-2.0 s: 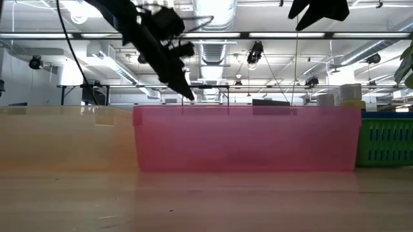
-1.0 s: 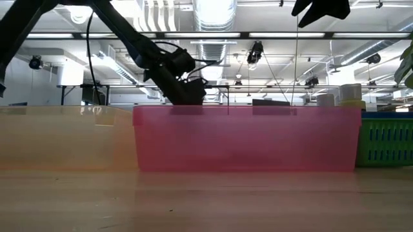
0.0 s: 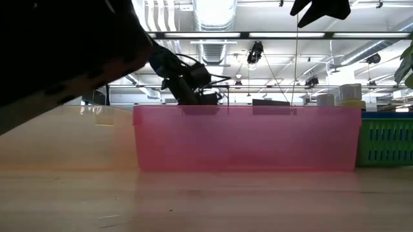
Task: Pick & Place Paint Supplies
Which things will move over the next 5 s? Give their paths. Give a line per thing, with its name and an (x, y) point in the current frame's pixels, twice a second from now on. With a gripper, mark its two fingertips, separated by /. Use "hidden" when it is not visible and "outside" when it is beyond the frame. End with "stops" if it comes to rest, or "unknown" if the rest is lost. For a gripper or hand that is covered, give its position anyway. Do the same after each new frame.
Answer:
black paint bottle with translucent cap: hidden hidden hidden hidden hidden hidden (215, 55) (209, 32) (207, 17) (209, 9) (211, 6)
robot's left gripper: (210, 138)/(218, 137) (211, 141)/(219, 140) (208, 143)/(216, 141) (207, 143)/(213, 141) (200, 148)/(206, 146) (206, 132)/(211, 128) (225, 52)/(226, 44) (214, 32)/(212, 24) (212, 22)/(211, 15) (217, 10)/(215, 2) (219, 6)/outside
robot's right gripper: (291, 17)/(298, 27) (291, 17)/(298, 27) (291, 17)/(298, 27) (291, 17)/(298, 27) (291, 16)/(298, 27) (290, 15)/(296, 25) outside/(273, 8) (234, 2)/(239, 1) outside outside outside

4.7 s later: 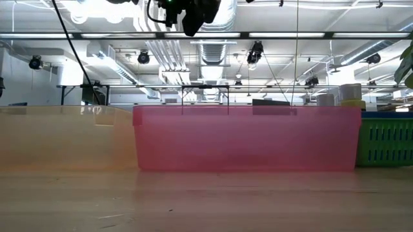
black paint bottle with translucent cap: (210, 7) (211, 6) (213, 5) (216, 4) (218, 3) (259, 3) (309, 3) (360, 3) (368, 25) (376, 47) (385, 70)
robot's left gripper: (218, 7)/outside (220, 6)/outside (220, 5)/outside (221, 7)/outside (221, 7)/outside (215, 22)/outside (187, 33)/(190, 6) (176, 37)/(180, 9) stops
robot's right gripper: outside outside outside outside outside outside outside outside outside/(374, 2) (368, 29)/(375, 33) (366, 46)/(374, 49)

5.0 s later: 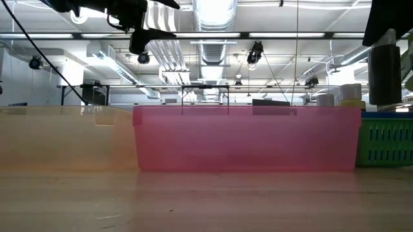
black paint bottle with translucent cap: (385, 70) (387, 81) (389, 93) (390, 102) (388, 106) (387, 109) (387, 111) (386, 112) (384, 114) (380, 118) (380, 120)
robot's right gripper: (366, 46)/(374, 49) (369, 65)/(377, 68) (372, 77)/(380, 79) (372, 82)/(379, 84) (368, 84)/(376, 86) (368, 86)/(376, 89) (369, 89)/(377, 91) (367, 90)/(375, 92) (366, 90)/(375, 92) (363, 88)/(371, 90) (360, 80)/(367, 83)

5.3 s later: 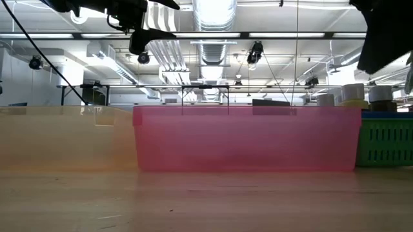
robot's left gripper: (177, 35)/(180, 8) (178, 32)/(181, 4) (179, 6)/outside (139, 6)/outside (112, 31)/(111, 29) (106, 60)/(105, 60) stops
robot's right gripper: (359, 73)/(367, 76) (325, 26)/(331, 32) outside/(272, 2) outside outside outside outside outside outside outside outside

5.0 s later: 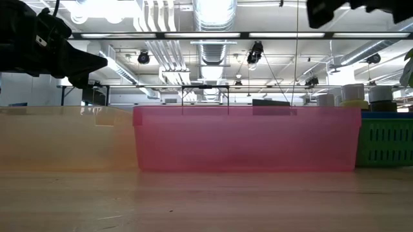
robot's right gripper: outside outside (359, 11)/(346, 19) (346, 45)/(337, 51) (338, 58)/(331, 65) (337, 65)/(330, 71) stops

